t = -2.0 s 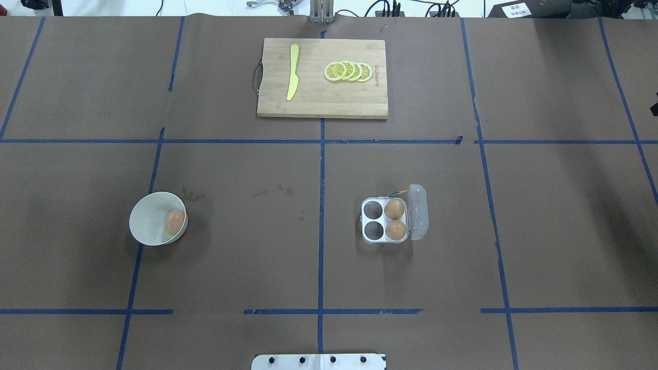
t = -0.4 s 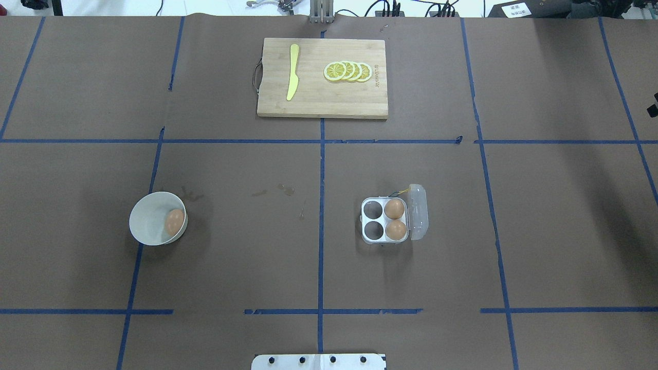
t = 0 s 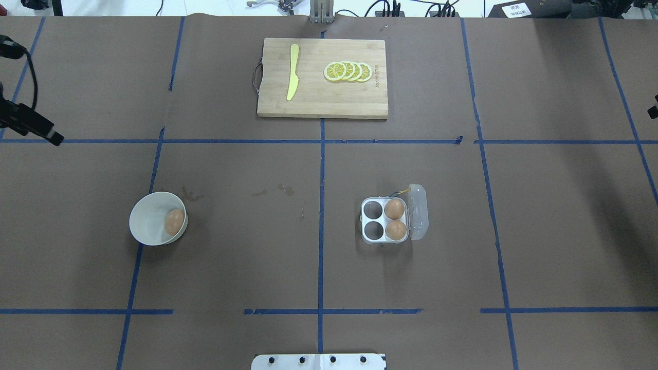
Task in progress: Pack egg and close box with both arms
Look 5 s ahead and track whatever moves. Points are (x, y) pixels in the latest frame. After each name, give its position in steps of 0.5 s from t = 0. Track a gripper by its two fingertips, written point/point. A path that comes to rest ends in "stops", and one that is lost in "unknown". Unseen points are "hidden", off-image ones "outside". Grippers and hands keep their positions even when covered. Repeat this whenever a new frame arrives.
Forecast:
brown egg: (175, 221) (175, 221) (175, 221) (175, 221) (175, 221) (175, 221) (174, 221) (172, 223) (170, 225) (171, 212) (184, 181)
robot's left gripper: (24, 131)/(54, 141) (102, 179)/(134, 181) (131, 207)/(159, 208) (145, 214)/(170, 216) (149, 216)/(173, 218) (154, 218)/(178, 220) (156, 219)/(179, 221) (158, 221)/(180, 223) (163, 221)/(178, 223) (160, 212)/(176, 214) (170, 172)/(186, 171)
robot's right gripper: (652, 115)/outside (650, 116)/outside (648, 116)/outside (647, 118)/outside (647, 119)/outside (648, 120)/outside (648, 121)/outside (648, 122)/outside (647, 122)/outside (644, 123)/outside (637, 123)/outside

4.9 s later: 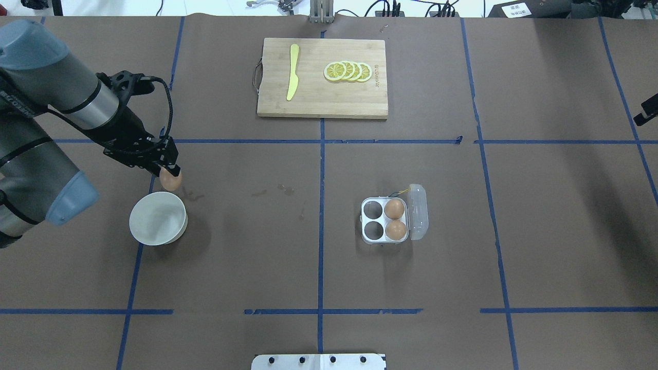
brown egg: (171, 179) (245, 192) (319, 205) (361, 219) (376, 224) (376, 227) stops
robot's left gripper: (162, 177)/(178, 176) (239, 186)/(256, 185) (306, 201)/(324, 201) (353, 214)/(370, 216) (368, 219)/(386, 221) (368, 220)/(385, 222) (357, 216)/(391, 220) (334, 196)/(372, 199) (238, 146)/(273, 151) (172, 96)/(207, 106) (156, 83)/(192, 94)
robot's right gripper: (639, 123)/outside (630, 122)/outside (621, 124)/(655, 120) (611, 124)/(645, 121) (611, 125)/(644, 122) (611, 125)/(644, 122) (611, 125)/(644, 122) (598, 121)/(631, 120) (510, 146)/(542, 150) (452, 191)/(472, 195) (433, 206)/(433, 206)

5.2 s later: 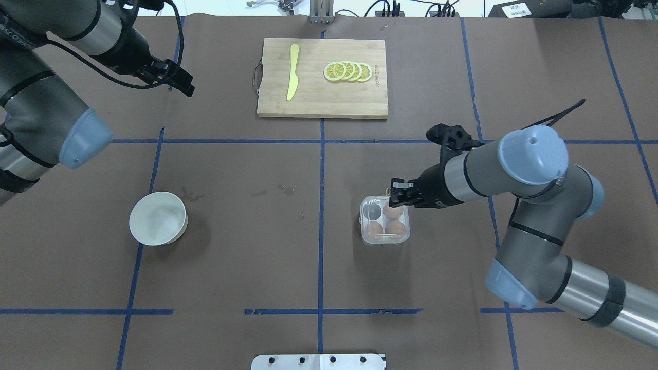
robot's left gripper: (156, 82)/(192, 93) (152, 81)/(188, 92) (90, 75)/(125, 90) outside outside outside outside outside outside outside outside
robot's right gripper: (400, 204)/(400, 204) (378, 189)/(378, 189) (472, 145)/(480, 148) (598, 112)/(635, 117) outside outside outside outside outside outside outside

